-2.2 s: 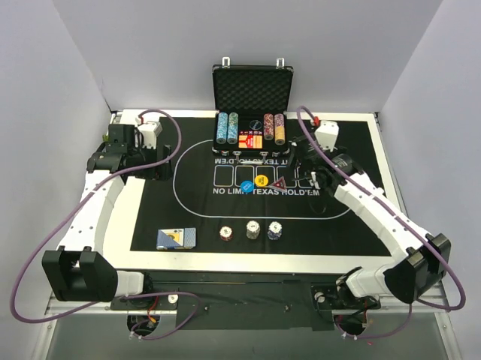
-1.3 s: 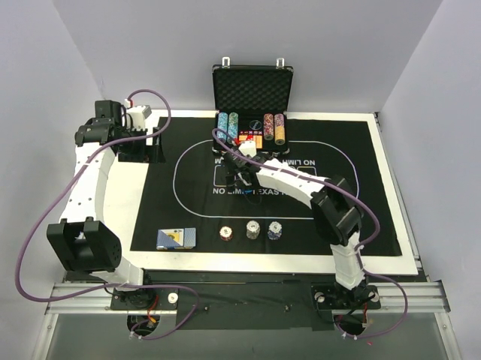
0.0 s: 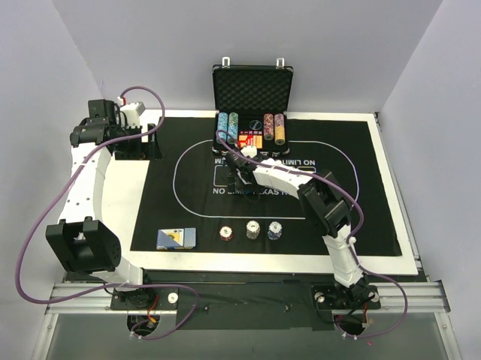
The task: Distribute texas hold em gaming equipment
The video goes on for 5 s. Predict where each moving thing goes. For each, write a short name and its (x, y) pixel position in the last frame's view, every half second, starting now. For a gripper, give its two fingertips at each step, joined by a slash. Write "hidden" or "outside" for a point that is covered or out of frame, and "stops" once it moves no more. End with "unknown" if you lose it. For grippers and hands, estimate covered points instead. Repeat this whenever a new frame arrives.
blue round small blind button: (247, 188) hidden hidden hidden hidden (204, 181) (201, 182) (189, 184) (177, 186) stops
robot's left gripper: (139, 157)/(162, 157) (136, 157)/(160, 156) (131, 163)/(155, 161) (126, 167)/(150, 164) (127, 168)/(150, 165) (128, 168)/(151, 165) (126, 167)/(149, 164) (122, 168)/(145, 164) stops
robot's right gripper: (235, 191)/(252, 191) (237, 189)/(247, 189) (211, 190)/(217, 189) (178, 198)/(186, 196) (194, 188)/(213, 185) (200, 177)/(218, 174) (193, 182)/(207, 179) (177, 186)/(189, 183) (181, 195)/(197, 191) (254, 168)/(269, 169) (275, 178)/(290, 181)

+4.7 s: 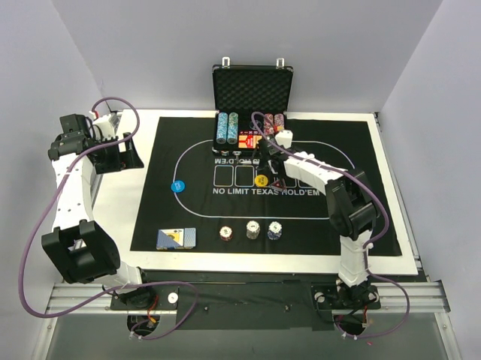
red and black triangular marker: (279, 184) (279, 184) (280, 187) (287, 197) (315, 230) (318, 233) stops
yellow round big blind button: (261, 181) (261, 181) (261, 181) (261, 181) (261, 181) (261, 181) (261, 181) (261, 181) (273, 178) (301, 171) (314, 169)
robot's right gripper: (267, 172)/(282, 174) (278, 179)/(292, 182) (278, 181)/(292, 184) (285, 193)/(295, 197) (314, 226)/(323, 230) (276, 178)/(295, 182) (254, 187)/(272, 186) (255, 185)/(270, 184) (264, 181)/(273, 182) (303, 172)/(310, 174) (303, 155)/(313, 160)

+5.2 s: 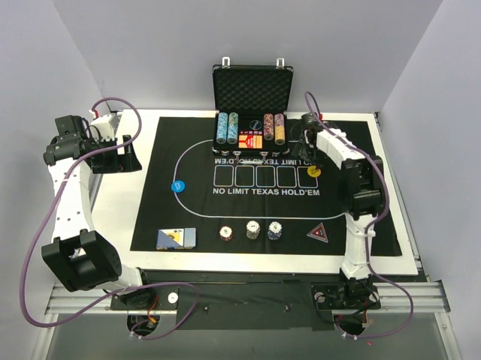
yellow round big blind button: (314, 171) hidden hidden (320, 163) stops
robot's left gripper: (118, 168)/(141, 167) (118, 168)/(141, 167) (118, 168)/(141, 167) (118, 168)/(141, 167) (120, 174)/(143, 172) (122, 179)/(145, 176) (123, 183)/(146, 179) stops
robot's right gripper: (300, 161)/(314, 167) (306, 179)/(315, 183) (313, 176)/(319, 178) (313, 165)/(319, 168) (249, 168)/(267, 168) (223, 214)/(241, 207) (220, 235)/(236, 226) (220, 236)/(231, 230) stops

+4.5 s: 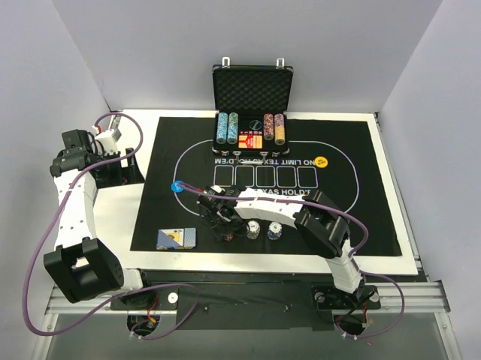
red and white poker chips: (227, 233) (227, 230) (226, 228) (218, 219) (200, 202) (194, 201) stops
robot's right gripper: (222, 238)/(231, 232) (223, 238)/(230, 233) (223, 235)/(230, 231) (216, 225)/(223, 221) (197, 208)/(204, 204) (187, 204)/(194, 201) (185, 202)/(200, 196) (217, 220)/(234, 210) (221, 231)/(234, 222) (221, 238)/(233, 229) (223, 238)/(232, 232)

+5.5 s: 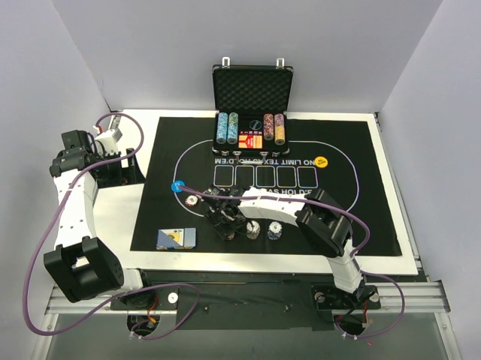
red and white poker chips: (228, 234) (233, 221) (252, 200) (313, 168) stops
robot's right gripper: (224, 238)/(231, 232) (224, 234)/(230, 228) (245, 195)/(252, 193) (312, 166)/(319, 169) (310, 167)/(317, 170) (302, 165)/(315, 171) (236, 184)/(255, 181) (218, 227)/(234, 218) (221, 235)/(236, 226) (224, 237)/(235, 230) (223, 242)/(233, 234)

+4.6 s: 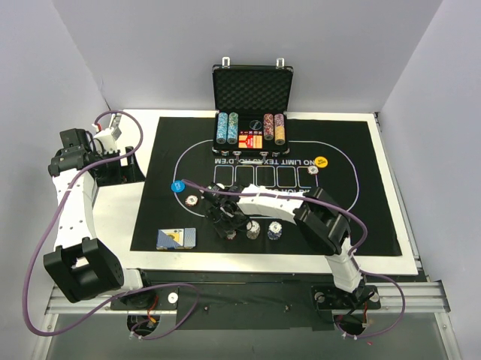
red and white poker chips: (230, 233) hidden (227, 236) (227, 236) hidden hidden hidden hidden (327, 214) hidden hidden
robot's right gripper: (225, 237)/(235, 230) (223, 242)/(232, 235) (223, 242)/(230, 237) (224, 240)/(230, 236) (240, 205)/(247, 202) (296, 207)/(303, 207) (322, 211)/(329, 214) (315, 206)/(328, 211) (248, 207)/(265, 203) (241, 230)/(257, 221) (243, 231)/(256, 224)

